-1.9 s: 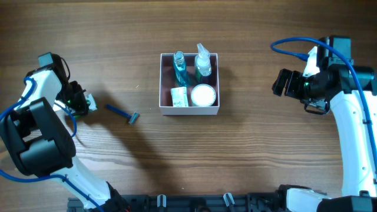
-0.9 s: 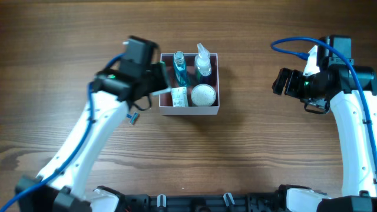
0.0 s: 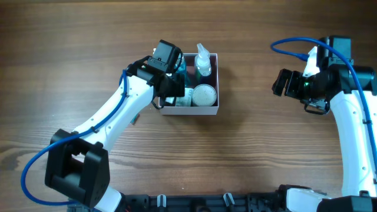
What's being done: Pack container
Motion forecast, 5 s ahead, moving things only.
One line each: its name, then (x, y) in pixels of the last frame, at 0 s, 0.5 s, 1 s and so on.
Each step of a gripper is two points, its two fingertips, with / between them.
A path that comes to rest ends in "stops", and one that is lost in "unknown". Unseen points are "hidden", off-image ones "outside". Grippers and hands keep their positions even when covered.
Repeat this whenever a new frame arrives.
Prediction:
blue razor: (123, 114) (123, 114) (123, 114) (123, 114) (123, 114) (123, 113) (124, 112) (125, 111) (130, 105) (144, 89) (166, 84)
robot's left gripper: (160, 88)/(181, 88) (109, 91)/(126, 77) (111, 117)/(122, 98) (119, 121)/(130, 102) (117, 121)/(128, 102) (120, 116)/(126, 104) (122, 113)/(124, 108) (123, 111)/(123, 110) (123, 116)/(123, 116) (141, 78)/(142, 78) (168, 76)/(168, 76)

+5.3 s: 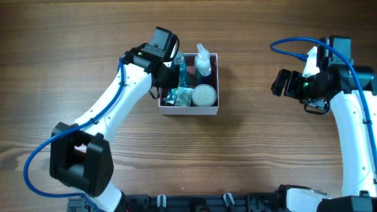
robot's left gripper: (163, 79)/(174, 80) (151, 75)/(174, 78) (99, 47)/(131, 40) (89, 53)/(122, 44) (80, 105)/(115, 96) (80, 119)/(114, 112) stops
robot's right gripper: (273, 87)/(302, 97) (273, 83)/(303, 92) (257, 38)/(290, 36) (261, 41)/(295, 40) (277, 97)/(312, 98) (276, 114)/(310, 115) (275, 117)/(309, 119) (275, 114)/(308, 113) (268, 106)/(302, 103) (264, 110)/(296, 107) (264, 110)/(296, 107)

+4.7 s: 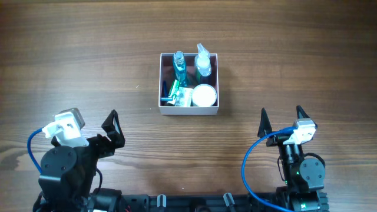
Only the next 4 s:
robot's left gripper: (80, 119)/(114, 112) (80, 119)/(114, 112) (84, 134)/(116, 127) (98, 114)/(128, 111) (104, 112)/(135, 114) stops

